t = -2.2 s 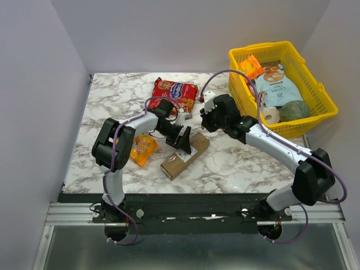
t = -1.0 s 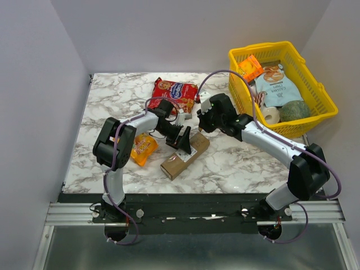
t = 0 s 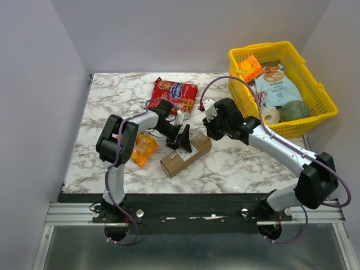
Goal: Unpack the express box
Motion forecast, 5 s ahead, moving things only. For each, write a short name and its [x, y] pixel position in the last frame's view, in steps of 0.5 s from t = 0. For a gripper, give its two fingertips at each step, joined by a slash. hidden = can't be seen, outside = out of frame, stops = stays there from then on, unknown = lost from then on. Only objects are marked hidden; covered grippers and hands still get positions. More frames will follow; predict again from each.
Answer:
brown cardboard express box: [186, 155] [188, 150] [188, 150] stops
yellow utility knife: hidden [216, 123] [221, 137] [219, 145] hidden hidden hidden hidden hidden hidden hidden
robot's left gripper: [182, 151]/[191, 151] [184, 145]/[194, 145] [169, 114]/[179, 120] [160, 139]/[170, 145] [161, 137]/[171, 144] [171, 142]/[180, 147] stops
robot's right gripper: [208, 134]/[209, 133] [215, 130]/[216, 129] [219, 139]/[220, 138] [213, 141]/[213, 140] [210, 129]/[210, 128] [181, 151]/[182, 149] [174, 154]/[175, 152] [166, 156]/[167, 155] [166, 157]/[167, 155] [166, 157]/[167, 155] [168, 159]/[169, 157]

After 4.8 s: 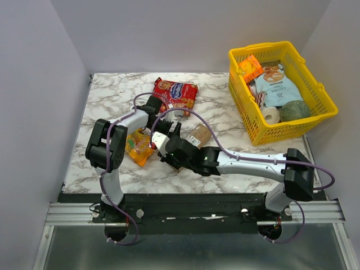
robot's right gripper: [166, 157]/[167, 156] [174, 161]/[175, 160] [171, 158]/[171, 157] [167, 157]/[168, 155] [167, 157]/[168, 156] [183, 165]/[183, 163] [194, 170]/[194, 168] [184, 165]/[184, 163] [183, 165]/[183, 163] [183, 164]/[183, 163] [191, 163]/[191, 161]

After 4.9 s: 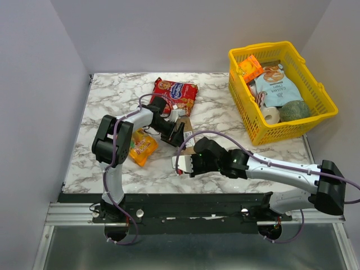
brown cardboard express box: [190, 142] [192, 142] [193, 143] [194, 143] [194, 143] [194, 143] [194, 143] [197, 142] [202, 140] [208, 140] [208, 140]
robot's left gripper: [177, 146]/[185, 148] [180, 145]/[188, 149] [182, 144]/[189, 149] [183, 144]/[190, 149] [174, 123]/[186, 129] [152, 127]/[166, 130] [165, 134]/[176, 136] [170, 133]/[175, 135] [169, 134]/[176, 136] [178, 138]/[186, 142] [183, 132]/[193, 137]
robot's right gripper: [189, 163]/[189, 162] [195, 164]/[194, 163] [199, 165]/[198, 164] [206, 159]/[205, 157] [220, 141]/[221, 139] [220, 156]/[225, 139] [202, 144]/[209, 128] [195, 135]/[197, 133] [213, 142]/[214, 141] [215, 131]/[226, 121] [213, 132]/[225, 123]

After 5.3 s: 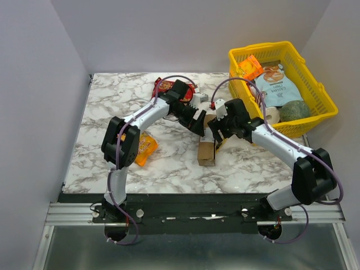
brown cardboard express box: [208, 140] [208, 141] [209, 141] [210, 143] [205, 145] [203, 146] [203, 139] [203, 131] [201, 131] [199, 133] [196, 134]
robot's left gripper: [194, 129]/[204, 135] [197, 137]/[206, 143] [196, 141]/[205, 145] [194, 143]/[203, 147] [190, 145]/[199, 147] [186, 146]/[195, 148] [184, 144]/[193, 145] [180, 106]/[187, 119] [191, 120]/[199, 133] [191, 123]/[201, 132] [185, 131]/[194, 137]
robot's right gripper: [214, 136]/[225, 127] [214, 136]/[225, 127] [217, 138]/[228, 129] [227, 148]/[238, 139] [218, 144]/[228, 139] [214, 153]/[220, 150] [213, 141]/[213, 141] [213, 111]/[213, 111] [212, 114]/[212, 114] [211, 115]/[211, 115] [215, 118]/[215, 118]

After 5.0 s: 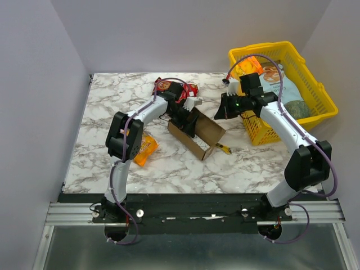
brown cardboard express box: [196, 134] [195, 144] [195, 144] [195, 144] [195, 144] [197, 146] [197, 143] [197, 141] [199, 136] [204, 132] [197, 131]
white box with geometric line pattern: [196, 140] [191, 152] [191, 152] [191, 152] [191, 153] [194, 155] [195, 154] [195, 154] [198, 148] [204, 139] [198, 136]
robot's left gripper: [185, 131]/[194, 137] [195, 133]/[199, 136] [182, 125]/[188, 132] [171, 130]/[184, 135] [174, 135]/[185, 137] [177, 143]/[186, 143] [175, 149]/[186, 144] [176, 148]/[186, 143] [175, 146]/[186, 140] [181, 132]/[191, 129] [179, 112]/[186, 110]
robot's right gripper: [215, 118]/[215, 118] [217, 118]/[217, 118] [213, 98]/[215, 96] [183, 128]/[183, 128] [184, 154]/[184, 154] [195, 153]/[195, 153] [193, 158]/[198, 152] [190, 162]/[200, 150] [189, 154]/[195, 146] [200, 143]/[205, 134] [196, 138]/[200, 129]

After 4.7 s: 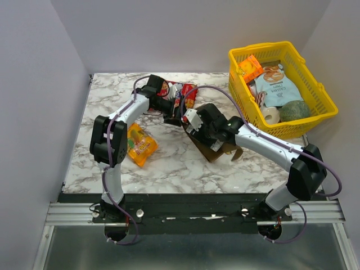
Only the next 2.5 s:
brown cardboard express box: [210, 135] [191, 129] [194, 131] [199, 134] stops
white box with geometric line pattern: [204, 137] [194, 135] [203, 151] [220, 169] [229, 176] [229, 177]
robot's left gripper: [182, 125]/[192, 122] [168, 109]/[177, 109] [155, 105]/[168, 107] [147, 109]/[160, 110] [146, 104]/[159, 105] [127, 67]/[145, 71]
robot's right gripper: [202, 143]/[207, 134] [192, 139]/[196, 130] [201, 148]/[202, 137] [230, 179]/[228, 169] [216, 150]/[218, 128] [199, 86]/[217, 73]

